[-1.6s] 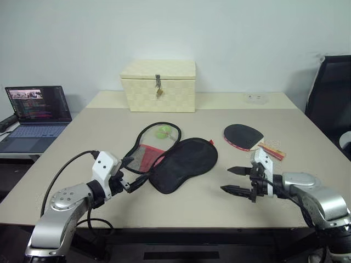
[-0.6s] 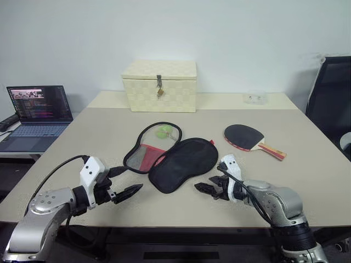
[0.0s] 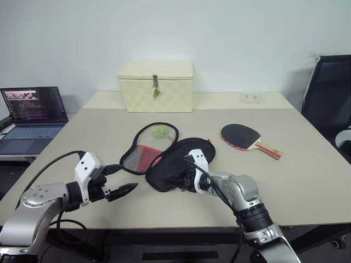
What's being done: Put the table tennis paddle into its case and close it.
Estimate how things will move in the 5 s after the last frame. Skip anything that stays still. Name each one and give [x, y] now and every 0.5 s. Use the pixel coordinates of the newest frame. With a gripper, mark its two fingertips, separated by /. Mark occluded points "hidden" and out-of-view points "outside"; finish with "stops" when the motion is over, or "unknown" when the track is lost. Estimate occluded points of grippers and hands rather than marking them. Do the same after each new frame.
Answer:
table tennis paddle: [248, 140] [248, 139] [247, 139] [246, 139] [246, 139] [246, 139] [246, 139] [246, 139] [247, 138] [255, 142] [265, 154]
black and red paddle case: [168, 157] [176, 155] [183, 154] [187, 151] [186, 150] [186, 150] [186, 150] [186, 150] [186, 150] [190, 150] [194, 151]
green zipper charm: [161, 132] [163, 133] [165, 134] [166, 134] [166, 134] [166, 134] [166, 134] [166, 134] [166, 134] [170, 134] [174, 134]
left gripper: [124, 166]/[138, 184] [129, 165]/[142, 183] [133, 165]/[146, 182] [137, 164]/[150, 182] [138, 163]/[152, 181] [152, 155]/[163, 173] [156, 151]/[167, 171] [154, 151]/[165, 171] [153, 150]/[164, 169] [154, 150]/[165, 169] [158, 151]/[168, 170]
right gripper: [177, 176]/[165, 179] [193, 171]/[184, 175] [209, 165]/[203, 171] [222, 158]/[216, 166] [231, 151]/[222, 161] [269, 141]/[254, 148] [264, 143]/[254, 151] [266, 144]/[258, 153] [269, 148]/[262, 156] [278, 161]/[271, 166] [289, 176]/[281, 181]

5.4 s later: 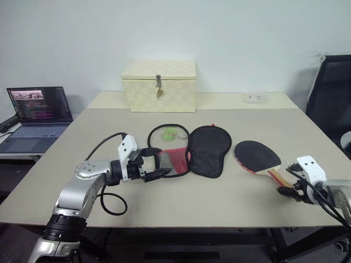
table tennis paddle: [263, 163] [263, 163] [265, 147] [214, 136] [211, 139] [207, 144] [208, 145] [209, 145] [210, 145] stops
left gripper: [162, 150]/[172, 169] [160, 153]/[171, 172] [154, 156]/[165, 175] [150, 154]/[161, 172] [148, 154]/[159, 172] [146, 153]/[158, 172] [145, 153]/[157, 171] [145, 153]/[157, 171] [145, 153]/[157, 170] [145, 152]/[157, 169] [139, 148]/[151, 162]
right gripper: [286, 185]/[277, 190] [276, 173]/[264, 180] [276, 160]/[269, 163] [222, 149]/[215, 151] [216, 151]/[210, 152] [212, 153]/[206, 155] [213, 147]/[203, 150] [208, 159]/[197, 159] [208, 159]/[199, 158] [209, 159]/[198, 158] [209, 150]/[197, 157]

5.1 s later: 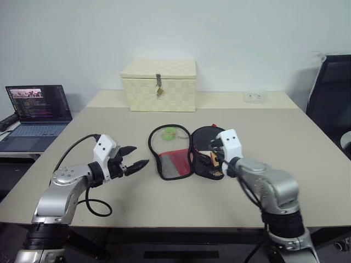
table tennis paddle: [212, 147] [212, 147] [212, 147] [211, 147] [207, 146] [205, 146] [205, 146] [205, 146] [203, 148] [202, 149] [193, 164]
black and red paddle case: [190, 152] [190, 152] [192, 150] [209, 150] [206, 150] [203, 150] [205, 150] [205, 150] [202, 151] [201, 153] [192, 169]
green zipper charm: [168, 134] [168, 134] [168, 134] [168, 134] [165, 134] [165, 134] [165, 134] [165, 134] [165, 134] [165, 134] [165, 140]
left gripper: [137, 147]/[149, 160] [140, 156]/[140, 157] [168, 152]/[169, 154] [204, 135]/[205, 137] [175, 142]/[176, 144] [163, 145]/[163, 146] [160, 145]/[161, 147] [159, 145]/[159, 146] [157, 153]/[157, 154] [154, 163]/[155, 164] [154, 176]/[154, 177]
right gripper: [209, 148]/[197, 157] [220, 151]/[207, 161] [227, 151]/[212, 161] [250, 147]/[233, 155] [239, 147]/[223, 150] [224, 153]/[212, 154] [231, 146]/[216, 145] [218, 152]/[207, 155] [212, 155]/[204, 157] [207, 158]/[203, 160] [198, 175]/[196, 177]

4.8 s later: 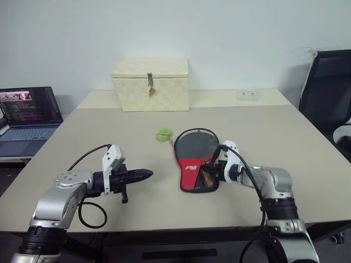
table tennis paddle: [198, 155] [185, 179] stops
black and red paddle case: [197, 159] [184, 185] [186, 186] [184, 186] [188, 186] stops
green zipper charm: [165, 134] [165, 149] [167, 149] [165, 149] [169, 148] [169, 148] [169, 147] [177, 142] [184, 137] hidden hidden
left gripper: [153, 172]/[153, 174] [155, 181]/[155, 182] [155, 180]/[155, 181] [152, 178]/[153, 179] [147, 157]/[148, 159] [154, 138]/[168, 145] [162, 147]/[171, 152] [172, 141]/[178, 145] [182, 136]/[185, 139] [196, 134]/[198, 136] [216, 144]/[218, 146]
right gripper: [204, 165]/[201, 167] [190, 190]/[188, 192] [192, 190]/[189, 193] [213, 165]/[197, 177] [180, 167]/[167, 178] [179, 169]/[166, 180] [181, 170]/[168, 180] [182, 171]/[172, 182] [184, 173]/[175, 184] [185, 174]/[177, 185] [186, 175]/[178, 185]

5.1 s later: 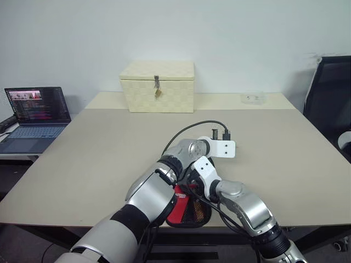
table tennis paddle: [188, 179] [188, 179] [188, 179] [188, 179] [188, 179] [189, 180] [197, 181] stops
black and red paddle case: [188, 186] [188, 186] [188, 186] [188, 186] [188, 186] [189, 186] [195, 187] stops
green zipper charm: hidden hidden [218, 149] [218, 149] [218, 149] [223, 153] [238, 173] [240, 201] [239, 208] [239, 209] [236, 210]
left gripper: [220, 146]/[222, 148] [204, 129]/[210, 138] [193, 139]/[201, 152] [193, 165]/[198, 180] [194, 165]/[199, 180] [196, 167]/[200, 181] [201, 167]/[206, 182] [205, 167]/[210, 183] stops
right gripper: [186, 175]/[178, 185] [194, 168]/[186, 180] [213, 154]/[200, 169] [228, 146]/[222, 155] [219, 149]/[217, 156] [225, 155]/[224, 158] [242, 176]/[240, 179] [243, 205]/[241, 209] [243, 214]/[240, 219] [231, 206]/[228, 217] [230, 209]/[225, 219]

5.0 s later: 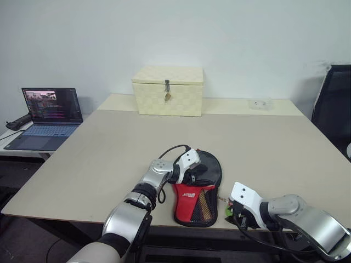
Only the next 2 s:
green zipper charm: [236, 210] [238, 212] [228, 238] [225, 256] [211, 249]
right gripper: [230, 209]/[225, 219] [233, 213]/[230, 218] [224, 241]/[223, 247] [224, 258]/[222, 262] [214, 230]/[211, 241]

